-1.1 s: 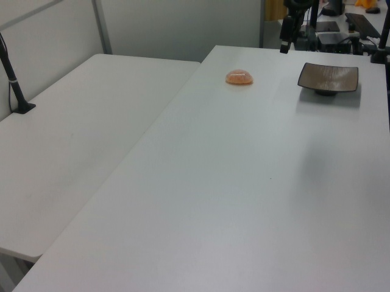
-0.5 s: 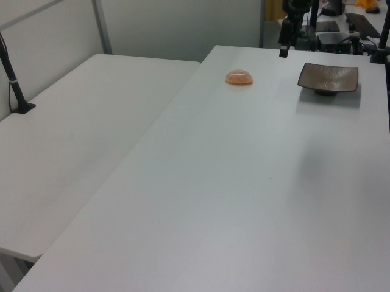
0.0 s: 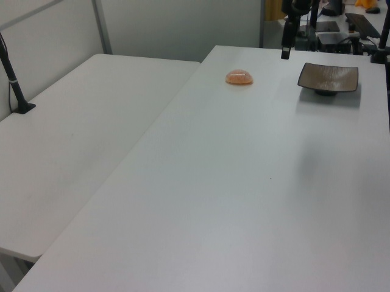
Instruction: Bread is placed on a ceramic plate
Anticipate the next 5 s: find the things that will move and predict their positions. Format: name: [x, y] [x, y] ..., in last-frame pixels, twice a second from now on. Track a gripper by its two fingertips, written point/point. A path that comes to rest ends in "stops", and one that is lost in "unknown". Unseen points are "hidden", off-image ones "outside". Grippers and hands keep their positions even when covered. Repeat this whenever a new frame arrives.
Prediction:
bread roll: [239, 77] [239, 77] [239, 77] [239, 77] [239, 77] [239, 77] [239, 77] [238, 78] [237, 77] [239, 61] [259, 47]
gripper: [290, 47]/[285, 58] [290, 46]/[290, 57] [276, 36]/[271, 47] [258, 30]/[249, 40] [247, 41]/[236, 52] [243, 56]/[232, 67] [245, 66]/[235, 77] [245, 74]/[236, 84] [240, 79]/[236, 83] [239, 62]/[236, 65] [262, 49]/[260, 51]

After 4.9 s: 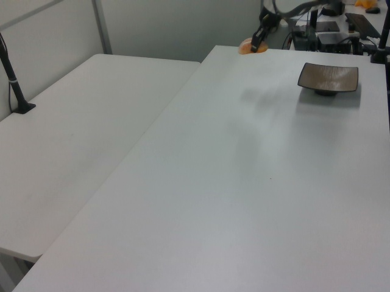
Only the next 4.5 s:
bread roll: [253, 47] [290, 49] [313, 60] [327, 70] [330, 75] [330, 80] stops
gripper: [256, 50]/[253, 52] [294, 52]/[293, 54] [318, 62]/[317, 64] [330, 72]/[329, 75] [335, 71]/[332, 77] [334, 63]/[330, 73] [316, 32]/[308, 39] [289, 34]/[276, 39] [286, 51]/[277, 60] [288, 57]/[284, 68]

